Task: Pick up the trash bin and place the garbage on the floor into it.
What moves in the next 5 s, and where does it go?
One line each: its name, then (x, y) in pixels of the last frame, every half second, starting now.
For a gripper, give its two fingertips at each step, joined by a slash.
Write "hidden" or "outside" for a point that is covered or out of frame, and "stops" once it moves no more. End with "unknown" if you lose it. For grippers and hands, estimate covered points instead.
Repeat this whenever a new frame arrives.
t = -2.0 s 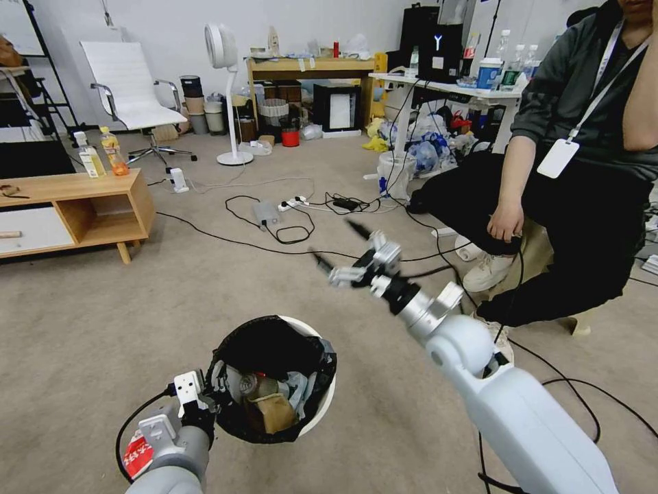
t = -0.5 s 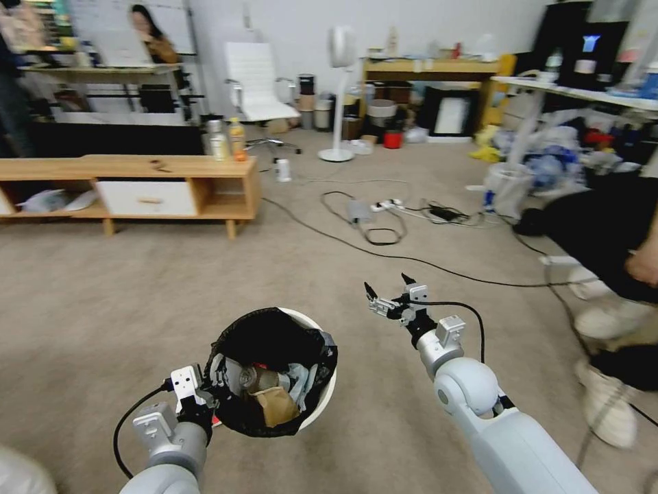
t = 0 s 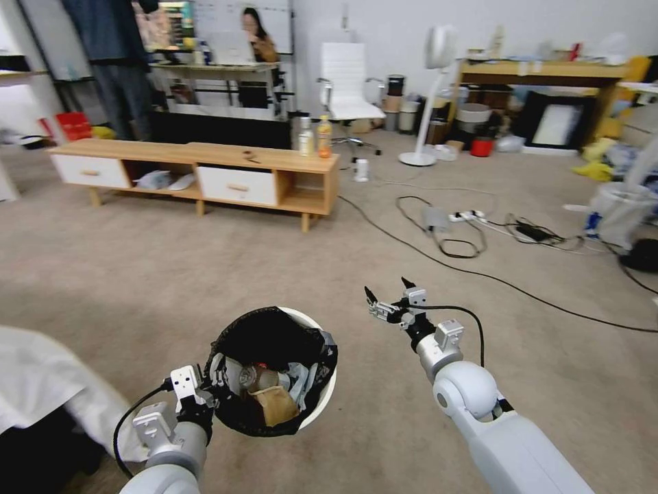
flattened red paper cup: hidden (320, 384) (321, 384) (324, 384) (339, 382) (342, 383) (343, 398) (344, 418) stops
robot's right gripper: (403, 282)/(366, 290) (405, 289)/(368, 298) (411, 316)/(377, 329) (407, 330)/(374, 344) (405, 329)/(371, 343) (403, 330)/(370, 345) (404, 330)/(371, 345) (404, 328)/(371, 343) (390, 328)/(364, 351) (331, 367)/(329, 405) (326, 405)/(331, 445)

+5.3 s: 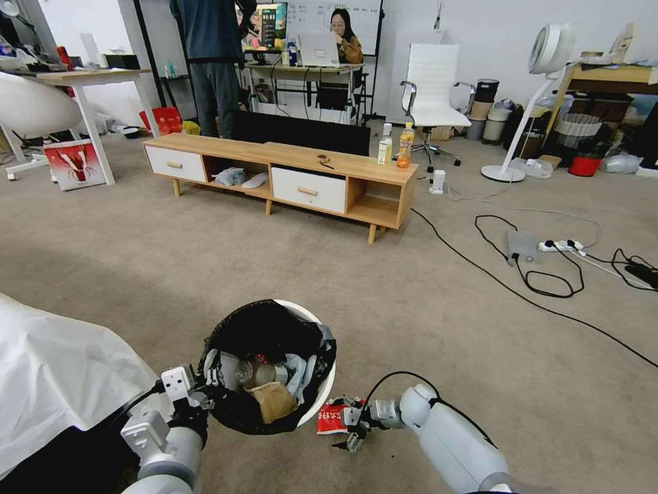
flattened red paper cup: (343, 417) (339, 414) (339, 415) (341, 416) (342, 417) (342, 416) (341, 412) (345, 386) (374, 356) (410, 306) (380, 255)
robot's right gripper: (333, 407)/(335, 447) (337, 403)/(336, 442) (342, 406)/(341, 444) (347, 410)/(345, 448) (346, 417)/(345, 442) (348, 424)/(348, 430) (346, 426)/(346, 426) (348, 405)/(348, 405) (380, 368)/(380, 368) (428, 329)/(428, 329) (395, 264)/(395, 264)

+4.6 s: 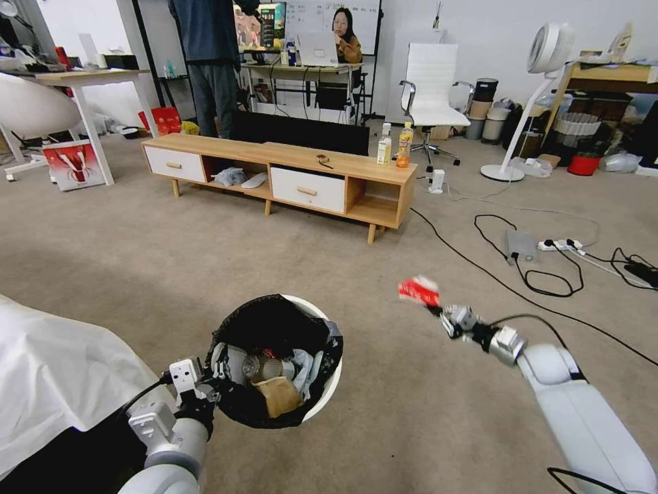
flattened red paper cup: (418, 291) (366, 242) (307, 277) (268, 335) (263, 352) (272, 353) (286, 356) stops
robot's right gripper: (428, 311)/(428, 311) (374, 262)/(374, 262) (323, 293)/(323, 293) (286, 358)/(286, 358) (279, 371)/(279, 371) (284, 351)/(278, 374) (294, 333)/(279, 384) (354, 244)/(320, 284) (456, 232)/(410, 245) (503, 272)/(453, 279) (532, 319)/(479, 315)

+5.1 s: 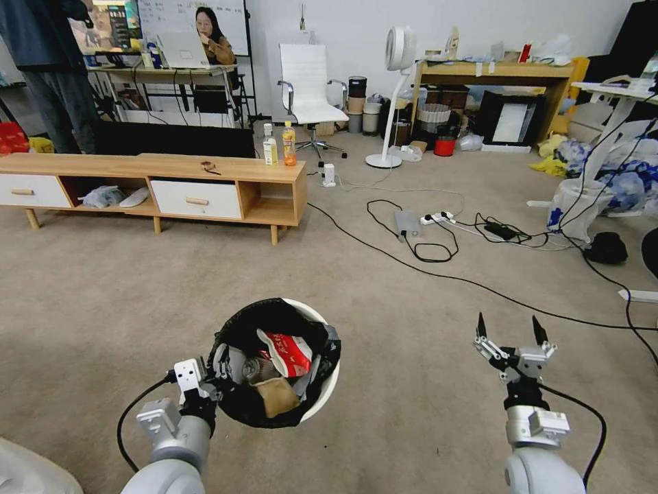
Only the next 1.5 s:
robot's right gripper: (534, 322)/(481, 318) (544, 353)/(489, 342) (562, 353)/(504, 340) (575, 353)/(513, 340)

